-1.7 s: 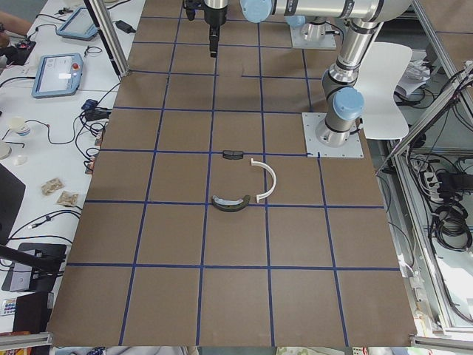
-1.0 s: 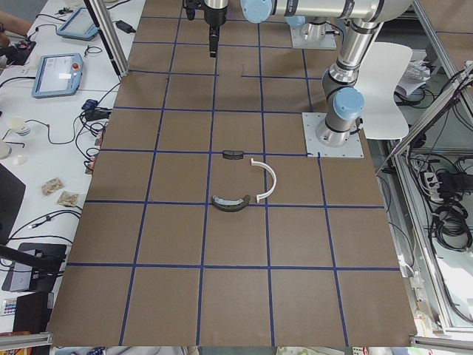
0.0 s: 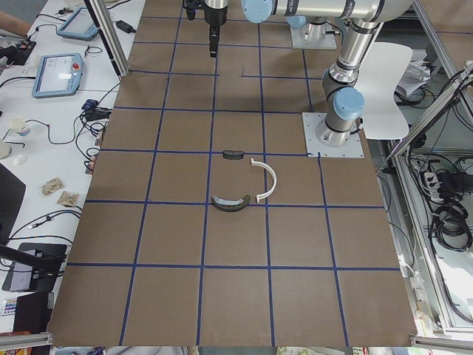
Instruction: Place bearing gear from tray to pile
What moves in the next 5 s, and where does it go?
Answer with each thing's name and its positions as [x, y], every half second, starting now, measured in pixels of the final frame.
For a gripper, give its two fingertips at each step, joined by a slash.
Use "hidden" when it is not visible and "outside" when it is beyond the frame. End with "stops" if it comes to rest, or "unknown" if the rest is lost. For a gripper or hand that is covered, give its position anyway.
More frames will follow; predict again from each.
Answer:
robot's left gripper: [213, 57]/[214, 41] [213, 57]/[214, 41] [213, 57]/[214, 41] [213, 57]/[214, 41] [213, 57]/[214, 41] [213, 57]/[214, 41] [213, 57]/[214, 41] [213, 57]/[214, 41] [211, 58]/[211, 42] [204, 55]/[205, 40] [206, 67]/[207, 54]
robot's right gripper: outside outside outside [212, 14]/[209, 12] [210, 47]/[209, 45] [215, 68]/[213, 66] [216, 72]/[214, 68] [208, 48]/[207, 39] [206, 12]/[205, 4] outside outside

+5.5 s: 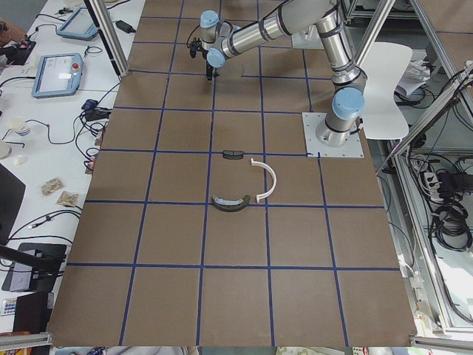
small black bearing gear: [216, 74] [215, 75] [215, 76] [214, 92] [213, 122] [212, 151] [222, 174] [235, 183] [237, 181] stops
small black bearing gear: hidden hidden hidden hidden hidden hidden [203, 37] [209, 67] [213, 72] stops
robot's left gripper: [210, 80]/[211, 68] [216, 82]/[217, 72] [216, 80]/[217, 75] [213, 77]/[214, 73] [206, 91]/[207, 87] [208, 137]/[210, 132] [229, 176]/[230, 169] [237, 179]/[238, 173] [226, 176]/[229, 161] [205, 138]/[210, 123] [198, 95]/[202, 83]
robot's right gripper: outside outside outside outside outside outside [202, 38]/[202, 36] [212, 71]/[212, 69] [212, 66]/[212, 60] [212, 15]/[214, 5] outside

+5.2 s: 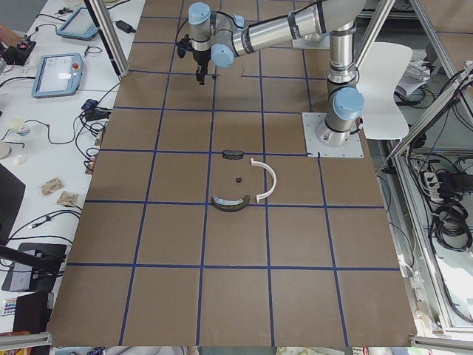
small black bearing gear: [215, 75] [215, 75] [215, 75] [215, 76] [213, 89] [211, 108] [211, 127] [222, 147] [233, 167] [236, 172] [237, 173]
robot's left gripper: [203, 85]/[206, 74] [211, 78]/[212, 69] [215, 80]/[215, 71] [216, 79]/[216, 74] [212, 77]/[212, 74] [204, 94]/[204, 91] [214, 134]/[215, 130] [233, 163]/[233, 158] [238, 170]/[239, 165] [238, 173]/[239, 169] [236, 176]/[237, 166]

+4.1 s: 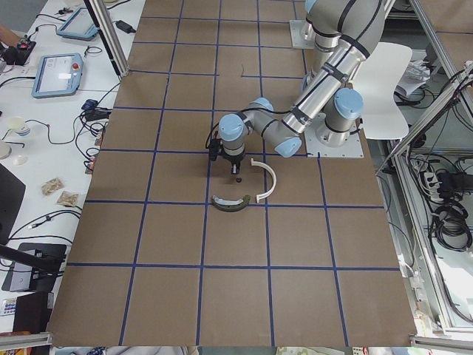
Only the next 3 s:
robot's left gripper: [238, 171]/[238, 166] [239, 175]/[239, 170] [234, 174]/[236, 160] [227, 140]/[230, 126] [222, 79]/[222, 63] [225, 54]/[225, 39] [225, 61]/[222, 45]

